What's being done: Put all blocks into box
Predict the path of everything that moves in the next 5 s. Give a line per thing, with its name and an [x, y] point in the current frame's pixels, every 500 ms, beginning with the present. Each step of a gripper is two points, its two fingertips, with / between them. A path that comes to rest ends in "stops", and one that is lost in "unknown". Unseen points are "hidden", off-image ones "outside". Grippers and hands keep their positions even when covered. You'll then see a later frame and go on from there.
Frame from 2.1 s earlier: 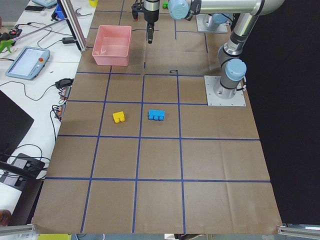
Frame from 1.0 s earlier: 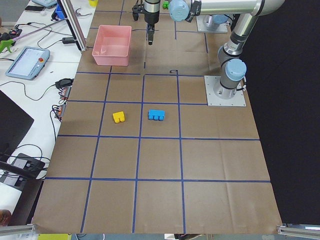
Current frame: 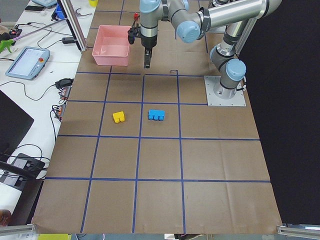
blue block: [157, 115] [157, 115] [157, 115] [157, 115] [157, 115] [157, 115] [157, 115] [157, 115] [157, 115] [151, 107] [144, 95]
robot's left gripper: [148, 69]/[150, 57] [154, 106]/[156, 93] [155, 119]/[156, 107] [153, 121]/[154, 109] [155, 121]/[155, 108] [155, 121]/[156, 108] [155, 121]/[156, 109] [154, 121]/[155, 110] [154, 120]/[155, 111] [151, 118]/[152, 109] [140, 101]/[142, 92]
robot's right gripper: outside outside outside outside [162, 1]/outside [162, 5]/outside [163, 6]/[163, 1] [163, 7]/[164, 1] [164, 8]/[164, 2] stops

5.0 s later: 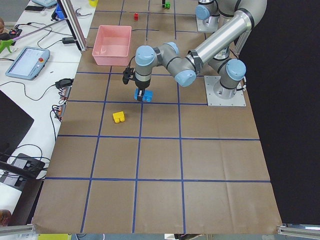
blue block: [143, 95] [132, 72] [120, 50] [117, 39] [116, 42] [116, 47] [116, 52] stops
green block: [166, 5] hidden hidden hidden hidden hidden hidden hidden hidden [110, 31] [110, 34]
robot's left gripper: [140, 100]/[142, 92] [126, 71]/[129, 63] [117, 54]/[119, 47] [115, 43]/[116, 37] [114, 45]/[115, 39] [112, 45]/[113, 37] [106, 49]/[108, 38] [110, 86]/[111, 73] [121, 113]/[121, 99] [124, 116]/[122, 102] [115, 118]/[113, 106]
robot's right gripper: [164, 7]/[164, 4] [162, 0]/outside outside outside outside outside outside [109, 3]/[113, 4] [102, 18]/[106, 18] [105, 26]/[110, 25] [105, 23]/[110, 20]

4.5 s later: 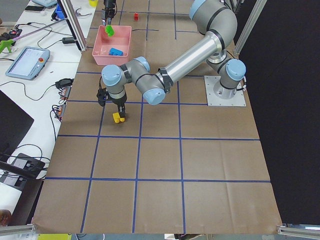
yellow block: [118, 117] [118, 117] [118, 117] [118, 117] [118, 117] [118, 117] [118, 115] [115, 102] [112, 88] [111, 66] [111, 40]
green block: [110, 31] [110, 34] [111, 37] [112, 40] [113, 41] [113, 41] [113, 41] hidden hidden hidden [113, 41]
robot's left gripper: [124, 116]/[122, 102] [115, 118]/[113, 106] [116, 117]/[114, 106] [121, 121]/[118, 109] [122, 123]/[120, 112] [122, 124]/[119, 113] [121, 122]/[119, 113] [119, 120]/[117, 112] [114, 102]/[113, 94] [112, 63]/[114, 56] [110, 44]/[113, 38]
robot's right gripper: [105, 26]/[109, 25] [105, 23]/[110, 20] [114, 10]/[118, 5] outside [134, 6]/[137, 1] [137, 14]/[139, 8] [137, 17]/[138, 11] [137, 18]/[137, 12] [136, 20]/[137, 14] stops

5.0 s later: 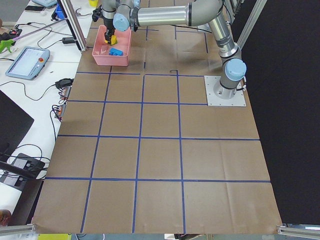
red block: hidden hidden hidden hidden hidden hidden [107, 17] [106, 28] [105, 41] [105, 50] [105, 50]
robot's left gripper: [110, 44]/[113, 38] [108, 48]/[110, 42] [107, 44]/[111, 35] [118, 38]/[121, 28] [136, 39]/[139, 29] [142, 42]/[145, 32] [144, 43]/[147, 33] [145, 42]/[148, 32] stops
robot's right gripper: [136, 19]/[137, 16] [136, 16]/[136, 15] [136, 15]/[136, 14] [137, 15]/[137, 14] [136, 9]/[136, 9] [125, 6]/[126, 6] [111, 13]/[111, 13] [107, 23]/[108, 23] [107, 22]/[111, 22] [118, 14]/[120, 11] [139, 0]/outside

